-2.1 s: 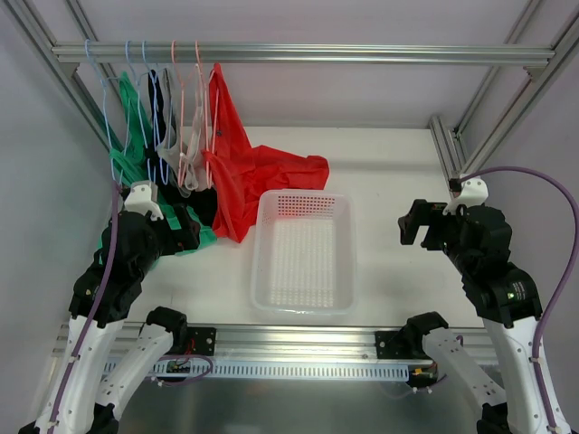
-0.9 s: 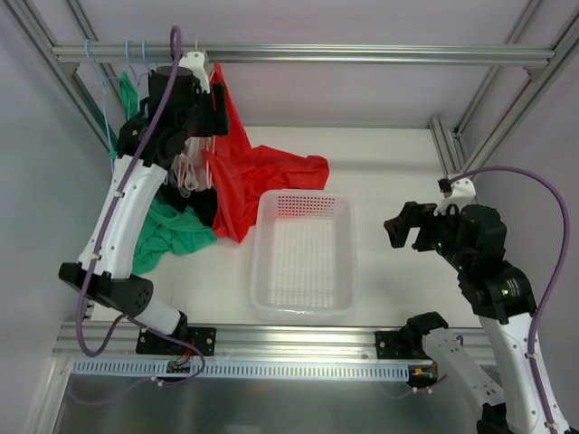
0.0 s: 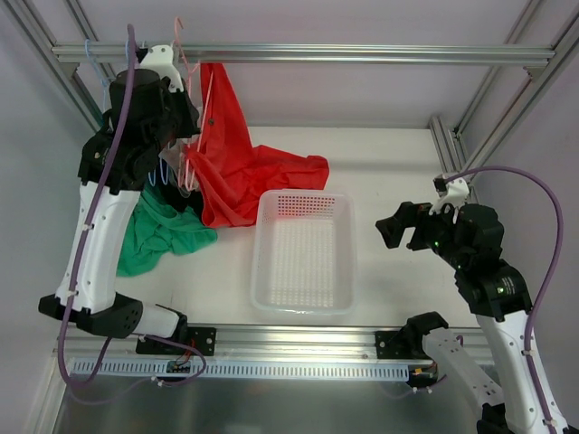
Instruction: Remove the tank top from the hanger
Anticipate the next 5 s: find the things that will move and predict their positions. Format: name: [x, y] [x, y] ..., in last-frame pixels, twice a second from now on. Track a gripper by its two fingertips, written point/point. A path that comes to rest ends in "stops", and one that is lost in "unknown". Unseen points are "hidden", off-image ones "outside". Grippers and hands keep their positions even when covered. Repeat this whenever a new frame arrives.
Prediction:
red tank top: [242, 166] [240, 192] [238, 219] [235, 222] [233, 219] [236, 230] [242, 227] [238, 234] stops
pink hanger: [194, 107] [191, 169] [188, 231] [186, 247] [182, 239] [171, 187] [184, 123] [194, 155] [210, 148] [226, 107] [230, 112]
robot's left gripper: [197, 112]/[198, 112] [186, 208]/[187, 208] [186, 257]/[187, 257] [183, 262]/[184, 262] [177, 264]/[178, 264] [186, 211]/[187, 211] [190, 159]/[191, 159] [195, 185]/[196, 185] [213, 142]/[214, 142] [232, 119]/[232, 119] [200, 131]/[234, 129]
robot's right gripper: [378, 222]/[409, 218] [313, 214]/[333, 198] [220, 197]/[232, 180] [215, 189]/[216, 188] [228, 137]/[228, 137] [227, 185]/[227, 185] [226, 231]/[242, 218] [255, 219]/[277, 203] [283, 213]/[308, 197] [286, 224]/[311, 207] [252, 243]/[271, 219]

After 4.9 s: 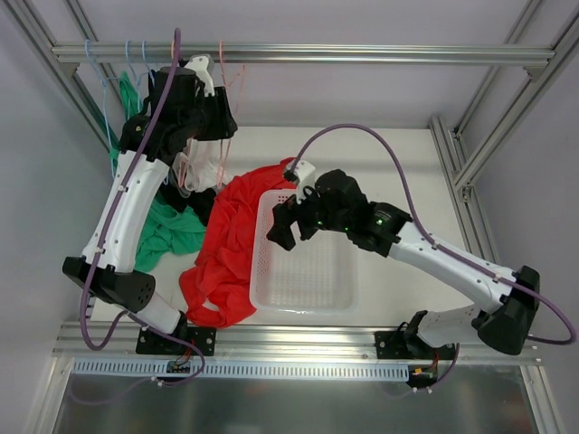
red tank top: [235, 238] [235, 238] [235, 238] [235, 238] [246, 228] [262, 216] [303, 195] [349, 178] [357, 189] [326, 221] [310, 245]
robot's left gripper: [222, 126]/[236, 126] [133, 184]/[173, 179] [118, 234]/[157, 228] [124, 243]/[162, 237] [116, 252]/[152, 242] [114, 253]/[149, 241] [114, 253]/[150, 241] [116, 253]/[151, 241] [117, 252]/[153, 241] [122, 249]/[158, 238] [132, 221]/[169, 214]
robot's right gripper: [268, 236]/[289, 216] [223, 272]/[235, 242] [219, 289]/[226, 259] [220, 283]/[221, 281] [213, 256]/[213, 256] [262, 174]/[262, 174] [351, 102]/[351, 102] [406, 74]/[406, 74] [359, 122]/[359, 121] [314, 150]/[314, 150] [321, 213]/[323, 212]

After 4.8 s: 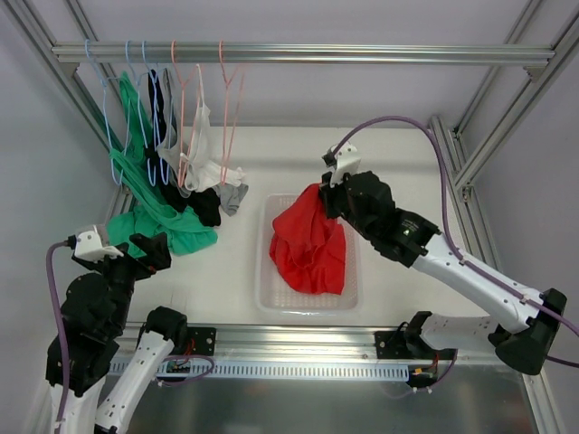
white tank top: [205, 156] [205, 156] [205, 156] [205, 156] [207, 148] [210, 157] [219, 202] [227, 223] [231, 232] [234, 234] [236, 235]
pink hanger: [187, 113] [187, 113] [187, 113] [187, 113] [183, 105] [182, 128] [196, 224] [212, 268] [214, 275] [213, 262] [199, 201]
robot's left gripper: [127, 242]/[163, 232] [136, 163]/[178, 157] [161, 117]/[193, 115] [176, 113]/[193, 113] [187, 113]/[188, 113] [180, 121]/[181, 121] [192, 236]/[193, 236] [211, 283]/[211, 283] [211, 283]/[211, 283] [208, 280]/[209, 280] [193, 237]/[194, 238]
robot's right gripper: [319, 189]/[319, 189] [306, 225]/[337, 214] [329, 222]/[356, 202] [318, 247]/[337, 221] [313, 249]/[332, 223] [309, 248]/[327, 222] [285, 244]/[299, 217] [255, 239]/[268, 224] [244, 234]/[250, 226] [268, 199]/[268, 199] [260, 170]/[260, 170]

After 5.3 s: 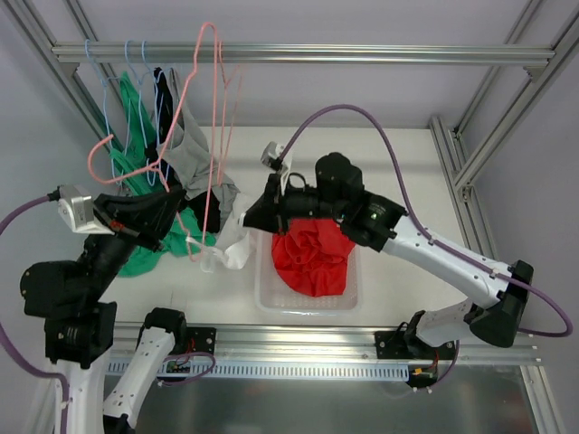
pink hanger: [230, 111] [230, 111] [230, 111] [230, 111] [244, 111] [255, 112] [252, 113] stops
white tank top: [232, 237] [228, 257] [226, 267] [226, 267] [226, 267] [226, 267] [226, 267] [226, 267] [226, 268] [235, 270] [266, 246]
pink hanger: [184, 145] [165, 130] [174, 147] [206, 136] [232, 105] [241, 111] [236, 113] [238, 113] [239, 113] [234, 113] [234, 113]
robot's left gripper: [183, 185]/[183, 185] [180, 130]/[181, 130] [179, 181]/[179, 181] [196, 124]/[197, 124] [231, 113]/[232, 113] [242, 116]/[242, 116] [196, 120]/[233, 119] [85, 202]/[128, 187] [74, 222]/[118, 210] [77, 224]/[122, 214] [87, 221]/[131, 213]
robot's right gripper: [239, 219]/[239, 219] [215, 270]/[217, 266] [222, 261]/[243, 236] [257, 248]/[280, 220] [273, 253]/[297, 227] [275, 251]/[297, 226] [246, 265]/[264, 237] [217, 297]/[222, 264] [225, 291]/[226, 285] [224, 265]/[224, 264] [291, 190]/[292, 189]

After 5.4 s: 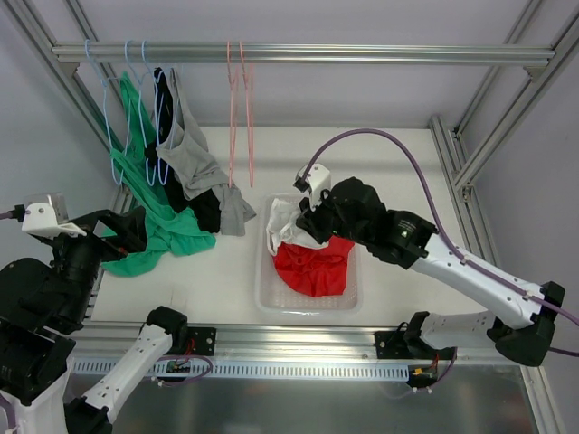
white tank top: [292, 227] [294, 244] stops
grey tank top: [202, 167] [202, 167] [202, 167] [202, 167] [203, 168] [208, 170] [201, 167] [208, 201] [210, 227] [212, 233] [217, 237]
blue hanger: [165, 114] [165, 114] [165, 114] [165, 114] [168, 113] [177, 112] [168, 104] [181, 196] [200, 259] [204, 266] [204, 273]
robot's left gripper: [98, 211]/[142, 206] [106, 202]/[151, 199] [111, 149]/[158, 142] [152, 121]/[181, 117] [160, 115]/[170, 114] [174, 109]/[175, 109] [166, 103]/[166, 103] [169, 202]/[170, 202] [198, 268]/[198, 268] [205, 273]/[206, 273] [199, 279]/[200, 279]
robot's right gripper: [299, 220]/[299, 219] [304, 250]/[305, 250] [297, 228]/[323, 213] [320, 232]/[346, 212] [316, 240]/[339, 219] [314, 242]/[337, 220] [312, 242]/[333, 220] [299, 247]/[313, 219] [228, 244]/[240, 218] [227, 225]/[238, 211] [241, 204]/[241, 204]

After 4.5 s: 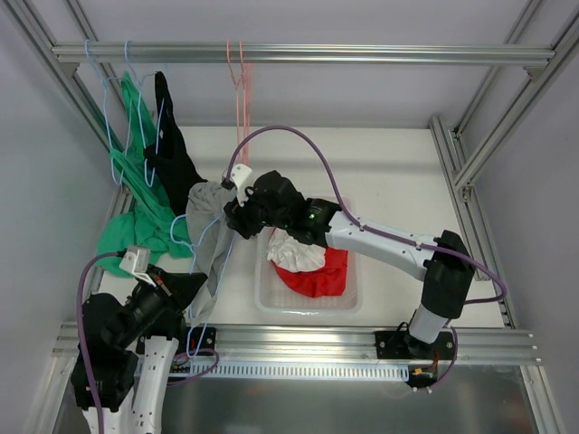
grey tank top: [213, 233] [217, 237] [224, 234] [225, 232] [228, 232] [231, 229] [230, 230] [224, 236] [224, 232] [226, 240] [226, 251]
blue hanger: [204, 267] [204, 273] [201, 265] [206, 259] [212, 263] [214, 266] [214, 260] [184, 203] [168, 138] [165, 140] [170, 165]
robot's left gripper: [205, 273]/[206, 274] [199, 279]/[200, 280] [193, 285]/[193, 286] [197, 279]/[197, 280] [206, 289]/[206, 290] [213, 281]/[213, 281] [206, 288]/[206, 288] [189, 232]/[190, 233] [181, 160]/[181, 160] [177, 163]/[178, 163] [192, 196]/[193, 196]
robot's right gripper: [229, 224]/[238, 212] [243, 201]/[243, 201] [252, 180]/[252, 180] [247, 177]/[247, 177] [254, 180]/[254, 180] [263, 178]/[263, 178] [256, 182]/[257, 182] [244, 202]/[244, 202] [227, 264]/[227, 264] [233, 277]/[239, 271] [225, 272]/[248, 247]

